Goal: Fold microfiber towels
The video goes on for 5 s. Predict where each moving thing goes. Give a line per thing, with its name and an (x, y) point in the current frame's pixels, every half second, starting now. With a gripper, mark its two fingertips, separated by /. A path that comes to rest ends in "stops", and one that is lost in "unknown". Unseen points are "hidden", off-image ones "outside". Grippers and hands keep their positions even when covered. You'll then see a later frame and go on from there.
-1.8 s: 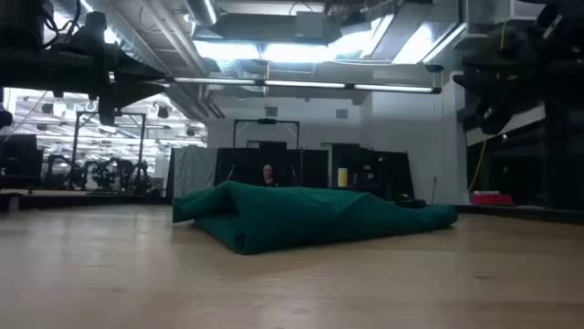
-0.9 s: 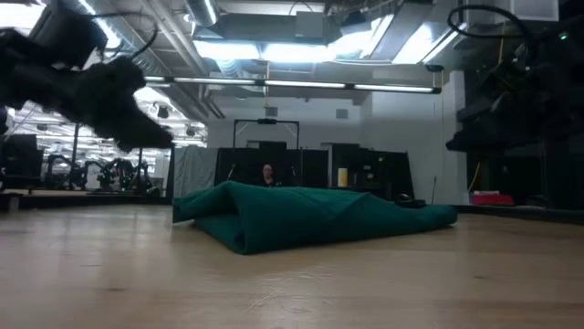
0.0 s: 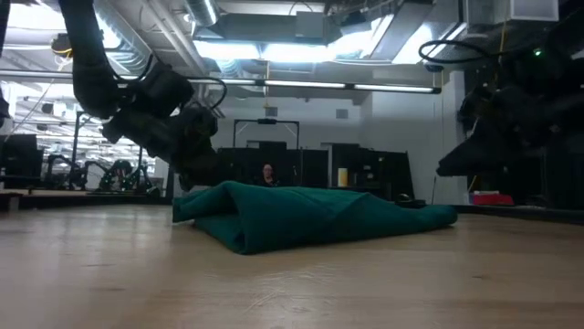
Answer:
green microfiber towel: (303, 216) (301, 216) (299, 216) (297, 216) (297, 216) (297, 216) (297, 216) (295, 212) (280, 166) (234, 165) (209, 197)
robot's left gripper: (234, 185)/(235, 178) (252, 178)/(254, 172) (248, 185)/(250, 180) (234, 203)/(235, 200) (235, 218)/(236, 218) (241, 223)/(243, 222) (247, 218)/(247, 218) (255, 184)/(255, 184) (231, 0)/(231, 0) outside outside
robot's right gripper: (438, 166)/(436, 173) (414, 185)/(415, 192) (389, 214)/(393, 218) (384, 211)/(386, 214) (382, 209)/(387, 215) (383, 211)/(386, 214) (385, 213)/(385, 213) (381, 212)/(389, 219) (350, 181)/(357, 192) (326, 150)/(330, 164) (351, 183)/(353, 194)

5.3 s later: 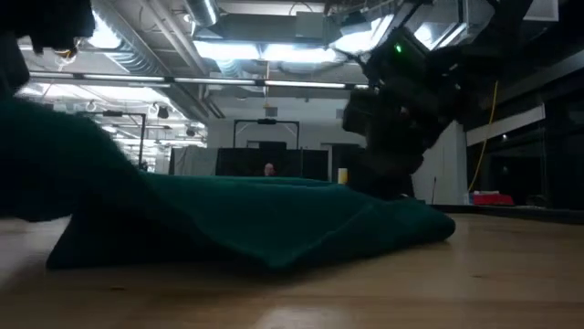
green microfiber towel: (210, 212) (210, 218) (209, 216) (208, 214) (204, 216) (195, 220) (204, 217) (228, 225) (237, 232) stops
robot's left gripper: outside (28, 139)/(28, 139) (28, 120)/(28, 120) (28, 118)/(28, 118) (34, 116)/(34, 116) outside outside outside outside outside (176, 127)/(177, 122)
robot's right gripper: (341, 189)/(339, 201) (254, 183)/(256, 193) (261, 189)/(263, 199) (257, 188)/(259, 197) (251, 195)/(253, 201) (255, 195)/(255, 195) (288, 174)/(288, 174) (325, 180)/(325, 180) (329, 183)/(332, 184) (322, 136)/(327, 147) (367, 144)/(368, 157)

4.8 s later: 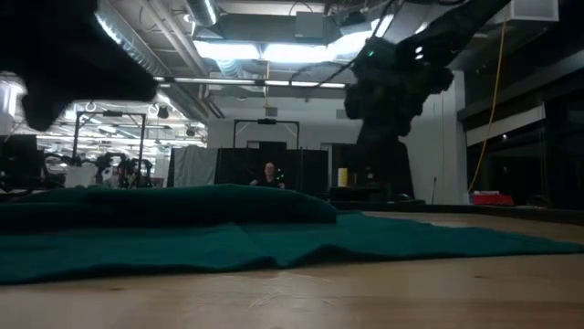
green microfiber towel: (237, 234) (237, 234) (237, 234) (237, 234) (237, 234) (237, 234) (237, 234) (237, 234) (237, 233) (236, 221) (228, 222)
robot's left gripper: (156, 99)/(157, 92) (209, 116)/(207, 109) (231, 122)/(230, 118) (214, 125)/(214, 123) (243, 150)/(239, 147) (269, 179)/(265, 177) (283, 194)/(275, 190) (281, 216)/(272, 212) (278, 221)/(277, 220) (279, 166)/(279, 166) (198, 169)/(198, 169)
robot's right gripper: (353, 157)/(356, 167) (389, 147)/(391, 164) (358, 147)/(359, 162) (336, 149)/(337, 170) (379, 178)/(381, 201) (390, 179)/(391, 201) (401, 181)/(403, 208) (391, 169)/(392, 194) (388, 171)/(390, 194) (384, 170)/(386, 192) (377, 164)/(380, 185)

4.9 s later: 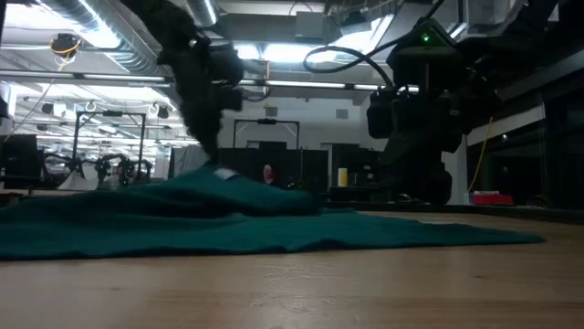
robot's left gripper: (216, 163)/(216, 163) (176, 119)/(176, 119) (172, 111)/(173, 110) (170, 134)/(170, 134) (162, 135)/(162, 135) (164, 150)/(164, 150) (136, 192)/(136, 192) (32, 181)/(32, 181) (31, 156)/(30, 155) (146, 167)/(146, 167) (162, 179)/(162, 179)
robot's right gripper: (379, 165)/(381, 185) (367, 174)/(371, 193) (366, 179)/(371, 197) (368, 190)/(371, 205) (399, 211)/(404, 229) (198, 65)/(211, 106) (345, 104)/(348, 130) (430, 163)/(421, 188) (392, 163)/(389, 183) (334, 161)/(338, 172) (338, 178)/(344, 185)

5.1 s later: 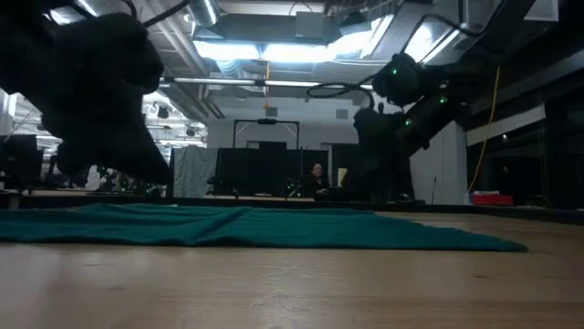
green microfiber towel: (237, 227) (241, 227) (243, 232) (231, 234) (224, 234) (224, 234) (224, 234) (242, 236) (266, 239) (293, 243) (306, 245)
robot's left gripper: (169, 180)/(169, 180) (160, 203)/(160, 202) (155, 230)/(155, 230) (167, 203)/(167, 203) (156, 125)/(156, 125) (176, 161)/(176, 161) (141, 174)/(141, 174) (124, 205)/(124, 205) (114, 224)/(114, 224) (160, 175)/(160, 175) (77, 118)/(77, 118)
robot's right gripper: (340, 185)/(345, 192) (335, 212)/(339, 218) (353, 223)/(356, 232) (360, 179)/(370, 198) (350, 158)/(358, 170) (327, 179)/(333, 188) (302, 194)/(307, 200) (345, 222)/(349, 225) (371, 233)/(376, 236) (418, 188)/(424, 189) (486, 74)/(479, 103)

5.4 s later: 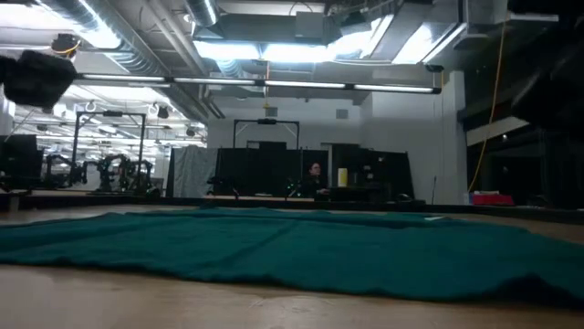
green microfiber towel: (306, 245) (306, 245) (306, 245) (308, 246) (308, 245) (310, 244) (309, 240) (317, 201) (323, 191) (328, 191) (332, 190)
robot's left gripper: outside outside outside outside outside outside outside (70, 145)/(70, 145) (149, 124)/(149, 124) (190, 114)/(190, 114) (219, 120)/(219, 120)
robot's right gripper: outside outside outside outside outside outside outside (573, 140)/(573, 140) (473, 115)/(473, 115) (436, 108)/(436, 108) (440, 113)/(440, 113)

